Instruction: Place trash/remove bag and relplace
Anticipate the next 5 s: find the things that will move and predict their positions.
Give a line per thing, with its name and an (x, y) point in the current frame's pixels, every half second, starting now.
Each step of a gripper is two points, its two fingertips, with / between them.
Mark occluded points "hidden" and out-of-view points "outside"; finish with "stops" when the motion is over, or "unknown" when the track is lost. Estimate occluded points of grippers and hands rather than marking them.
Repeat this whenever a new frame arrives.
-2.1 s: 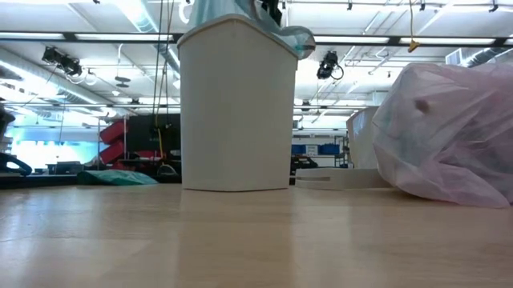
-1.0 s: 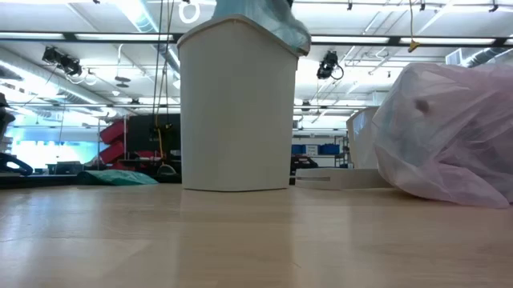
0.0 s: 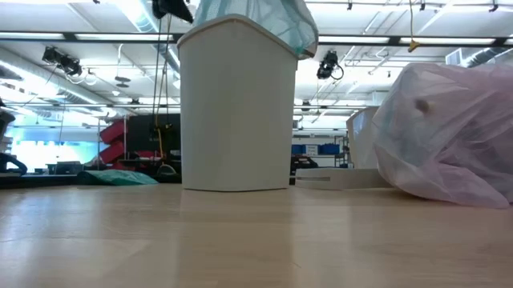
white trash bin: (236, 106) (236, 106) (238, 106) (255, 102) (272, 98) (282, 97) (286, 96) stops
light blue bin liner: (255, 22) (256, 22) (255, 22) (268, 20) (281, 15) (289, 11) (293, 10) stops
robot's left gripper: (193, 21)/(193, 21) (191, 70)/(191, 70) (192, 100)/(192, 100) (204, 87)/(204, 87) (222, 29)/(222, 29) outside outside outside outside outside outside

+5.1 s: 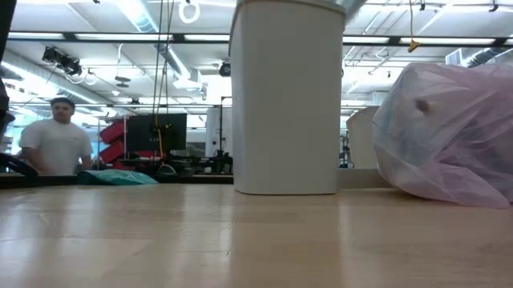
light blue bin liner: (293, 10) (287, 12) (281, 13) (282, 14) (281, 18) (281, 23) (282, 26) (284, 28) (284, 28) (284, 26) (284, 21)
robot's left gripper: outside (246, 7)/(246, 7) (204, 16)/(204, 16) outside (250, 8)/(250, 8) (223, 56)/(223, 56) (213, 73)/(213, 73) (213, 69)/(213, 69) (194, 58)/(194, 58) (231, 12)/(231, 12) (245, 4)/(245, 4)
robot's right gripper: outside outside (316, 10)/(316, 10) (328, 0)/(328, 0) (308, 11)/(308, 11) (320, 44)/(320, 44) (324, 64)/(324, 64) (337, 57)/(337, 57) (346, 32)/(346, 32) (320, 0)/(320, 0) outside

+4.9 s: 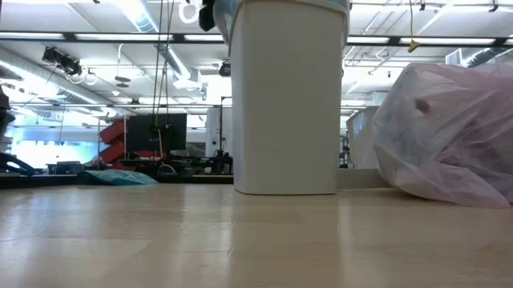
white trash bin: (286, 96) (286, 96) (286, 96) (286, 96) (286, 96) (288, 96) (293, 95) (297, 94) stops
light blue bin liner: (284, 24) (285, 13) (287, 16) (285, 28) (285, 28) (288, 28) (292, 28) (296, 27) stops
robot's left gripper: (244, 16)/(244, 16) outside outside (205, 64)/(205, 63) outside (221, 3)/(221, 3) (221, 3)/(221, 3) (229, 45)/(229, 45) (233, 49)/(234, 48) (230, 55)/(230, 55) (242, 82)/(242, 82)
robot's right gripper: outside outside (364, 18)/(364, 18) (366, 38)/(366, 38) (370, 5)/(370, 5) (328, 14)/(328, 14) (325, 19)/(325, 19) (316, 52)/(316, 52) (305, 47)/(305, 47) (309, 48)/(309, 48) (312, 43)/(312, 43)

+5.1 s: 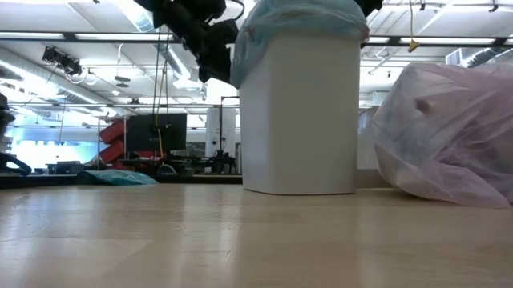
robot's left gripper: (242, 85)/(242, 85) (244, 75)/(244, 75) (245, 73)/(245, 73) (246, 72)/(246, 72) (245, 72)/(246, 72) (238, 79)/(238, 79) (238, 79)/(239, 79) (238, 79)/(238, 79) (238, 80)/(238, 80) (238, 80)/(238, 80) (233, 84)/(233, 84)
robot's right gripper: (316, 45)/(316, 45) (326, 38)/(327, 41) (331, 37)/(332, 45) (325, 47)/(326, 52) (324, 56)/(324, 56) (320, 65)/(320, 65) (317, 47)/(318, 53) (312, 43)/(313, 57) (312, 53)/(312, 55) (310, 75)/(310, 75) (318, 91)/(318, 91)

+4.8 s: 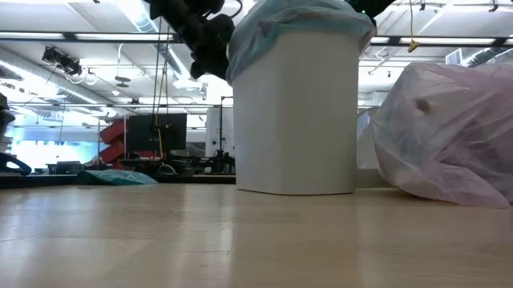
white swing-top bin lid: (362, 156) (362, 156) (362, 156) (362, 156) (362, 156) (362, 156) (360, 155) (350, 120) (338, 76) (327, 40) (319, 34)
robot's left gripper: (235, 82)/(235, 82) (229, 87)/(229, 86) (229, 87)/(232, 84) (218, 76)/(223, 73) (211, 34)/(217, 30) (218, 51)/(226, 45) (221, 49)/(229, 42) (221, 50)/(228, 43) (218, 49)/(224, 42) (200, 35)/(207, 27) (218, 53)/(225, 45)
robot's right gripper: (310, 88)/(310, 88) (319, 89)/(319, 90) (323, 74)/(325, 81) (351, 49)/(354, 55) (376, 47)/(379, 52) (398, 89)/(403, 94) (383, 122)/(389, 124) (369, 117)/(370, 118) (360, 49)/(361, 49) (357, 15)/(358, 14) (351, 6)/(351, 6)

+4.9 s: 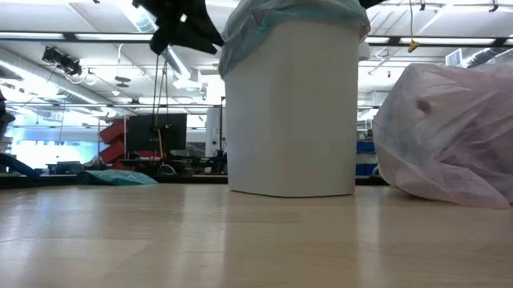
white trash bin: (292, 90) (302, 91) (312, 91) (315, 91) (311, 90) (310, 88) (312, 85) (314, 81) (310, 82) (305, 84) (301, 86)
light blue bin liner: (290, 23) (300, 24) (310, 25) (313, 26) (308, 25) (306, 21) (308, 15) (310, 9) (306, 11) (301, 15) (298, 17)
robot's left gripper: (215, 50)/(222, 43) (229, 57)/(237, 52) (241, 56)/(248, 49) (210, 34)/(217, 27) (209, 32)/(215, 25) (206, 37)/(212, 30) (205, 38)/(212, 31) (205, 38)/(212, 31) (205, 38)/(212, 30) (207, 34)/(214, 26) (207, 33)/(214, 25)
robot's right gripper: (352, 10)/(352, 9) outside outside outside (318, 2)/(318, 4) outside outside outside outside outside outside

